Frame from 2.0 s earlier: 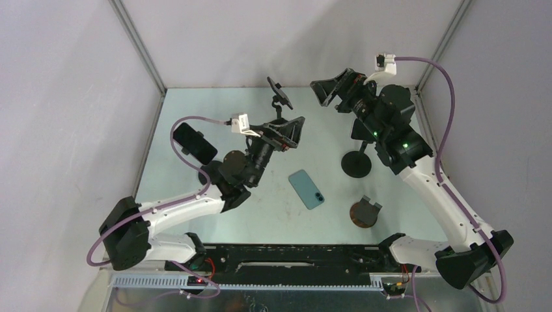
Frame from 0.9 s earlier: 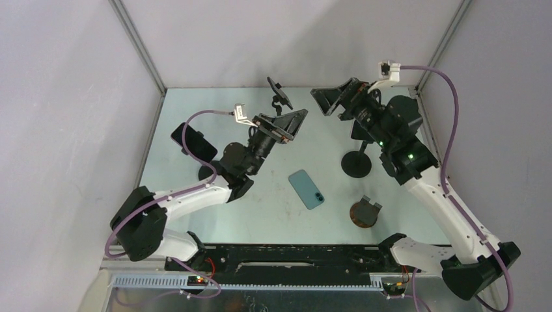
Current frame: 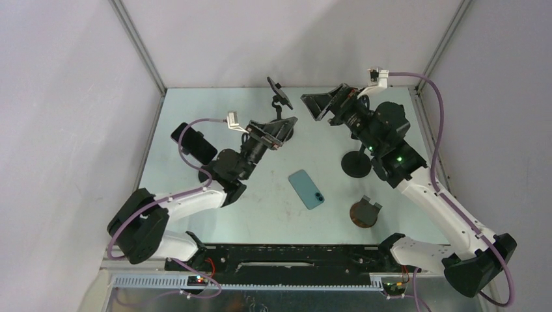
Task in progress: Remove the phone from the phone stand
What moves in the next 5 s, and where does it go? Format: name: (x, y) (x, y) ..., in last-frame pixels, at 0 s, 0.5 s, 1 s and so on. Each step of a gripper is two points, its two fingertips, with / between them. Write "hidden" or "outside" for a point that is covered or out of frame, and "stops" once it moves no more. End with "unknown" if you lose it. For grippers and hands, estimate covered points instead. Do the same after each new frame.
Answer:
teal smartphone: (306, 189) (306, 189) (306, 189) (306, 189) (306, 189) (306, 190) (307, 191) (308, 194) (310, 197) (312, 199) (314, 200)
robot's left gripper: (290, 119)/(294, 117) (284, 122)/(289, 121) (276, 133)/(286, 131) (264, 141)/(276, 138) (270, 143)/(282, 141) (270, 142)/(282, 141) (270, 142)/(282, 141) (270, 143)/(282, 141) (270, 147)/(282, 144) (247, 134)/(267, 136) (246, 175)/(267, 184)
robot's right gripper: (304, 95)/(322, 97) (302, 106)/(319, 108) (317, 105)/(342, 110) (303, 178)/(328, 171) (298, 199)/(320, 191) (299, 202)/(320, 193) (300, 199)/(319, 191) (305, 203)/(322, 197) (306, 203)/(322, 199) (307, 202)/(323, 200) (308, 195)/(323, 196)

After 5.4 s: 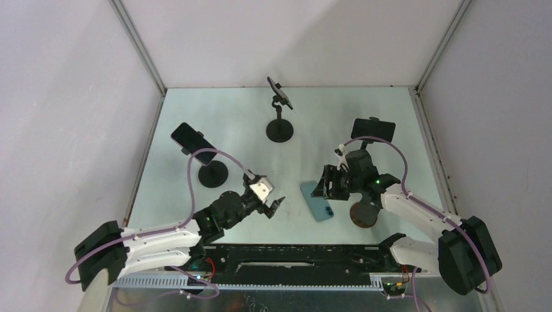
teal smartphone: (317, 201) (317, 202) (317, 203) (316, 203) (310, 203) (315, 213) (315, 216) (310, 224) stops
robot's left gripper: (267, 176)/(284, 195) (279, 178)/(292, 201) (256, 169)/(276, 188) (254, 173)/(273, 191) (252, 172)/(272, 191) (256, 175)/(274, 194) (268, 184)/(281, 208) (284, 195)/(291, 221) (266, 182)/(283, 206) (255, 181)/(275, 200) (247, 179)/(268, 196)
robot's right gripper: (312, 194)/(323, 196) (312, 198)/(330, 200) (309, 209)/(333, 205) (302, 210)/(324, 204) (301, 211)/(319, 206) (309, 222)/(327, 215) (310, 219)/(328, 214) (319, 213)/(319, 213) (307, 226)/(330, 220) (299, 233)/(323, 224) (297, 234)/(320, 227)

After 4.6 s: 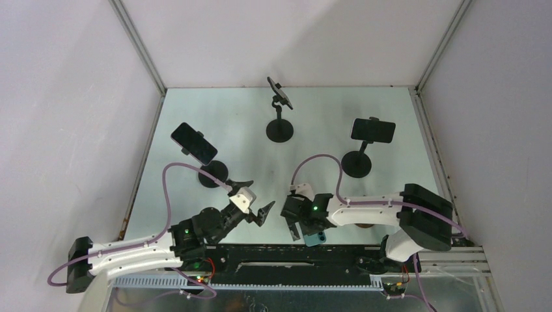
teal smartphone: (310, 224) (309, 225) (308, 226) (309, 225) (313, 222) (321, 213) (316, 211) (309, 214) (304, 217) (303, 221) (302, 225)
robot's left gripper: (254, 181)/(274, 200) (247, 179)/(268, 196) (248, 180)/(269, 198) (248, 180)/(269, 197) (247, 180)/(268, 198) (250, 182)/(270, 200) (261, 184)/(278, 207) (274, 196)/(285, 222) (284, 200)/(291, 227) (290, 205)/(293, 231) (293, 208)/(294, 230)
robot's right gripper: (298, 234)/(322, 225) (297, 234)/(320, 227) (298, 235)/(321, 230) (303, 233)/(319, 231) (308, 230)/(325, 226) (316, 219)/(333, 215) (311, 217)/(328, 214) (306, 216)/(320, 214) (301, 222)/(313, 220) (300, 228)/(311, 225) (299, 231)/(309, 227)

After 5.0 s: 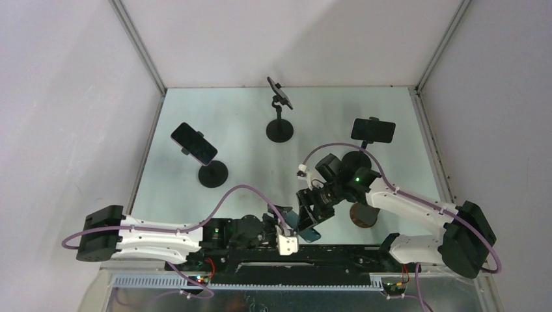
teal smartphone: (302, 225) (303, 223) (303, 221) (298, 215) (284, 197) (280, 188) (298, 194) stops
robot's left gripper: (293, 208)/(294, 230) (296, 214)/(297, 224) (296, 223)/(296, 223) (291, 217)/(291, 217) (271, 185)/(271, 185) (283, 192)/(283, 192) (290, 191)/(294, 191) (285, 192)/(293, 191) (262, 164)/(281, 166) (233, 165)/(258, 166) (235, 170)/(259, 173)
robot's right gripper: (298, 231)/(309, 226) (298, 232)/(307, 226) (298, 227)/(308, 221) (307, 201)/(323, 192) (316, 194)/(333, 188) (317, 208)/(334, 205) (322, 209)/(339, 206) (326, 211)/(344, 208) (336, 202)/(355, 201) (367, 175)/(391, 179) (372, 151)/(400, 158)

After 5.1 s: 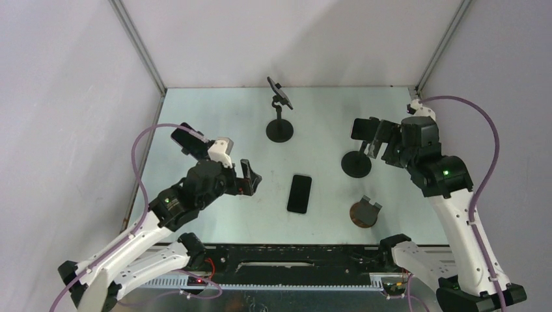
black smartphone with light edges: (373, 130) (373, 130) (373, 130) (373, 130) (367, 131) (359, 131) (350, 137) (346, 158) (341, 184) (327, 201) (324, 206)
black phone stand with round base: (362, 149) (362, 149) (362, 149) (362, 149) (357, 151) (349, 153) (337, 160) (327, 178) (316, 210) (307, 226) (304, 228)
robot's left gripper: (236, 173)/(259, 176) (234, 177)/(257, 181) (231, 183)/(253, 188) (230, 183)/(252, 188) (230, 183)/(252, 188) (229, 182)/(252, 187) (229, 182)/(252, 187) (248, 179)/(268, 189) (285, 186)/(303, 207) (303, 192)/(316, 217) (305, 212)/(312, 238)
robot's right gripper: (371, 147)/(398, 154) (361, 139)/(389, 128) (358, 146)/(371, 120) (358, 144)/(367, 118) (356, 140)/(365, 116) (358, 134)/(366, 116) (340, 147)/(350, 128) (334, 162)/(344, 141) (329, 195)/(333, 170) (317, 214)/(316, 188) (316, 218)/(313, 192)

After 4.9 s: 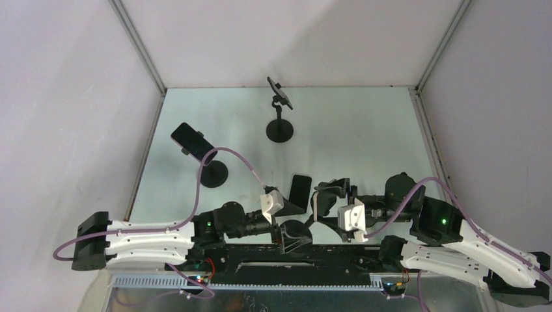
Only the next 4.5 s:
black smartphone with light edges: (324, 204) (320, 218) (320, 224) (319, 230) (319, 235) (316, 225) (308, 210) (304, 209) (303, 215) (302, 220)
black phone stand with round base: (304, 226) (302, 244) (303, 244) (304, 243) (304, 245) (297, 238) (283, 231) (282, 232) (289, 239) (294, 244)
robot's left gripper: (305, 212)/(311, 238) (308, 212)/(314, 239) (314, 216)/(318, 243) (314, 219)/(316, 241) (317, 235)/(317, 235) (313, 231)/(313, 231) (300, 214)/(300, 214) (294, 214)/(294, 214) (294, 213)/(298, 227) (298, 220)/(300, 237)
robot's right gripper: (315, 216)/(314, 190) (316, 232)/(310, 206) (313, 238)/(305, 213) (314, 245)/(304, 220) (317, 251)/(306, 225) (312, 244)/(304, 216) (297, 216)/(304, 194) (290, 209)/(300, 193) (292, 220)/(298, 199) (294, 239)/(291, 213)

